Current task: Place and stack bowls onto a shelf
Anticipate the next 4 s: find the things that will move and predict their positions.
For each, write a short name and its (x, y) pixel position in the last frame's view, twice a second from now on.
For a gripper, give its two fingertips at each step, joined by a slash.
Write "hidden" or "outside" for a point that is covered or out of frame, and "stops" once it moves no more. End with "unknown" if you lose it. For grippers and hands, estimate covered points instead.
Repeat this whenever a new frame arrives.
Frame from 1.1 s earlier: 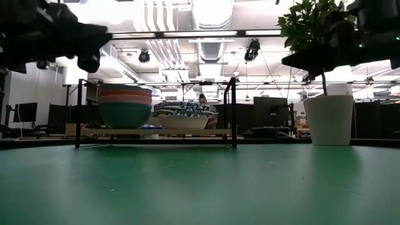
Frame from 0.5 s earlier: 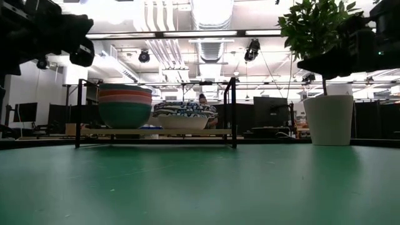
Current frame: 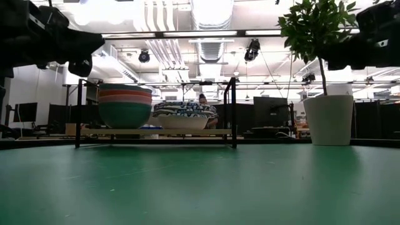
robot's left gripper: (102, 40)/(100, 37) (104, 45)/(102, 43) (105, 49)/(103, 47) stops
robot's right gripper: (312, 60)/(312, 60) (307, 75)/(307, 75) stops

